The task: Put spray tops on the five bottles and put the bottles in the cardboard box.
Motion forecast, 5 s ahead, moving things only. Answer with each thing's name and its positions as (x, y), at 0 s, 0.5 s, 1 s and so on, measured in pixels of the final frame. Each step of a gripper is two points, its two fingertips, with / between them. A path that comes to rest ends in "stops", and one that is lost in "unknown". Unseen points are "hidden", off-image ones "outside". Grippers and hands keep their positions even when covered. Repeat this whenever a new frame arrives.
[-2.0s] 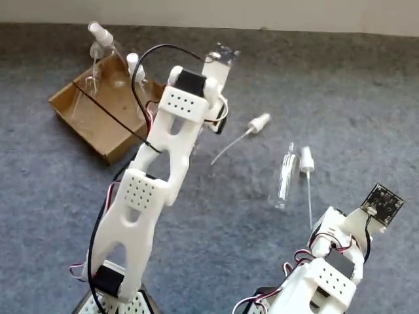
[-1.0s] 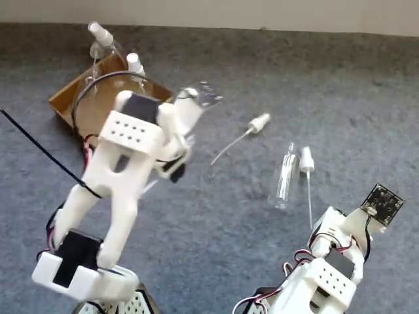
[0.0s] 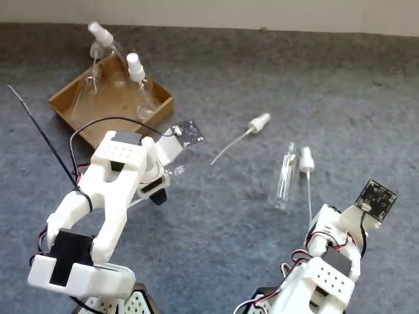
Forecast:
clear plastic bottle: (151, 188) (151, 193) (151, 193) (151, 189) (150, 181) (160, 175) (167, 173) stops
left gripper: (144, 175)/(160, 203) (145, 179)/(159, 208) (148, 178)/(161, 207) (152, 173)/(165, 203) (151, 167)/(163, 197) (162, 159)/(173, 193) (165, 156)/(182, 189) (159, 155)/(185, 184) (161, 155)/(190, 180) (162, 156)/(194, 177) (160, 155)/(195, 172)
right gripper: (313, 232)/(317, 234) (313, 232)/(317, 234) (313, 232)/(317, 234) (313, 232)/(317, 234) (313, 232)/(317, 234) (313, 232)/(317, 234) (313, 232)/(317, 234) (314, 229)/(318, 231) (320, 211)/(326, 212) (326, 192)/(334, 194) (329, 175)/(340, 178)

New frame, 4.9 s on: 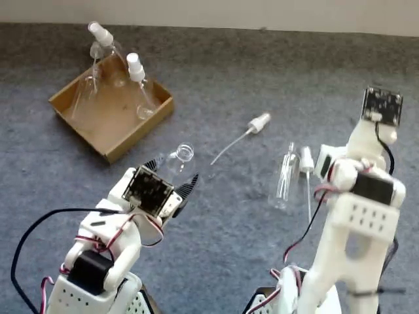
clear plastic bottle: (168, 173) (153, 168) (143, 164) (141, 162) (145, 163) (156, 167) (166, 171) (177, 177) (192, 186) (216, 204) (232, 219)
white spray top with tube: (308, 181) (308, 181) (308, 181) hidden (310, 180) (313, 177) (317, 173) (307, 148) (295, 127) (288, 141) (297, 158)
left gripper: (164, 156)/(198, 174) (148, 152)/(183, 165) (136, 148)/(172, 158) (132, 146)/(169, 154) (137, 147)/(173, 156) (148, 150)/(184, 161) (159, 153)/(194, 166) (172, 158)/(207, 174) (187, 166)/(222, 185) (211, 186)/(246, 206) (228, 198)/(261, 226)
right gripper: (331, 178)/(340, 180) (320, 165)/(339, 169) (303, 159)/(329, 162) (291, 161)/(318, 162) (299, 160)/(321, 162) (304, 157)/(322, 159) (309, 154)/(323, 156) (301, 129)/(317, 130) (290, 106)/(309, 106) (279, 110)/(305, 111) (288, 126)/(319, 130)

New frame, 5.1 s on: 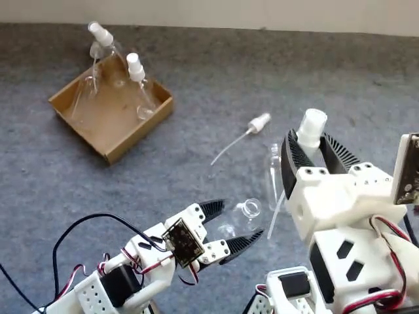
white spray top with tube: (299, 161) (295, 159) (306, 169) (304, 162) (304, 164) (297, 170) (292, 168) (289, 164) (285, 164) (275, 167) (266, 175)
right gripper: (291, 130)/(323, 134) (286, 128)/(316, 131) (299, 147)/(334, 153) (298, 141)/(333, 149) (300, 144)/(336, 153) (292, 150)/(328, 158) (286, 147)/(321, 153) (282, 143)/(317, 148) (278, 142)/(312, 147) (268, 145)/(298, 148) (261, 155)/(288, 156)

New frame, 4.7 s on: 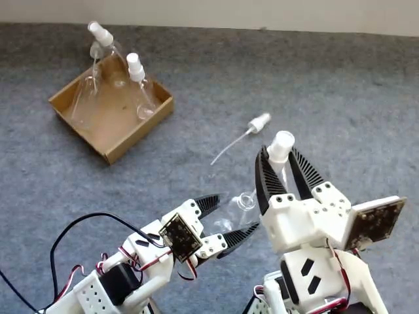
clear plastic bottle: (231, 216) (232, 218) (232, 219) (230, 218) (228, 216) (229, 217) (231, 220) (228, 215) (221, 204) (215, 194) (201, 177)
white spray top with tube: (270, 168) (264, 180) (257, 192) (248, 198) (243, 200) (245, 203) (248, 206) (244, 201) (237, 189) (230, 178) (213, 158)
left gripper: (227, 195)/(259, 223) (228, 197)/(261, 226) (230, 199)/(262, 228) (229, 199)/(261, 227) (227, 197)/(259, 225) (229, 198)/(260, 227) (231, 201)/(262, 230) (226, 196)/(258, 224) (217, 186)/(251, 212) (208, 177)/(243, 200) (191, 161)/(231, 177)
right gripper: (264, 146)/(292, 148) (259, 161)/(285, 162) (255, 176)/(279, 176) (245, 188)/(268, 183) (237, 193)/(266, 187) (236, 198)/(272, 187) (239, 204)/(281, 184) (243, 206)/(283, 184) (248, 205)/(280, 187) (253, 204)/(277, 190) (237, 192)/(242, 189)

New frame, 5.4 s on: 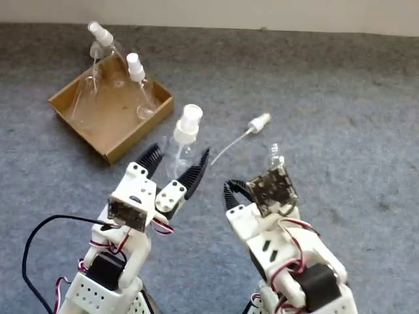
clear plastic bottle: (179, 156) (175, 150) (173, 148) (196, 164) (182, 162) (158, 154) (134, 147) (115, 134) (103, 113) (103, 97) (100, 85)
white spray top with tube: (185, 135) (176, 132) (163, 124) (189, 138) (176, 136) (150, 130) (125, 124) (105, 109) (94, 87) (95, 73) (91, 63)
left gripper: (162, 141)/(209, 148) (156, 136)/(204, 140) (155, 139)/(202, 137) (179, 155)/(226, 157) (166, 152)/(211, 154) (141, 145)/(185, 143) (117, 138)/(158, 132) (98, 126)/(141, 120) (87, 110)/(128, 103) (89, 97)/(125, 91) (85, 86)/(120, 80)
right gripper: (226, 183)/(230, 181) (210, 183)/(215, 180) (198, 196)/(202, 194) (199, 197)/(203, 194) (204, 188)/(208, 186) (209, 178)/(214, 176) (215, 168)/(220, 166) stops

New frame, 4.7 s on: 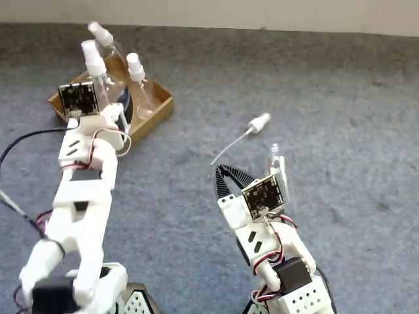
clear plastic bottle: (105, 92) (96, 80) (101, 86) (103, 82) (104, 83) (105, 84) (105, 84) (106, 84) (105, 87) stops
white spray top with tube: (98, 69) (87, 58) (92, 65) (96, 61) (100, 62) (103, 63) (103, 63) (104, 64) (102, 67) stops
left gripper: (92, 92)/(127, 86) (81, 82)/(115, 76) (86, 83)/(118, 76) (90, 78)/(120, 72) (91, 77)/(122, 74) (92, 77)/(124, 75) (91, 77)/(125, 75) (90, 77)/(128, 76) (89, 79)/(130, 78) (86, 77)/(128, 75) (84, 73)/(127, 71)

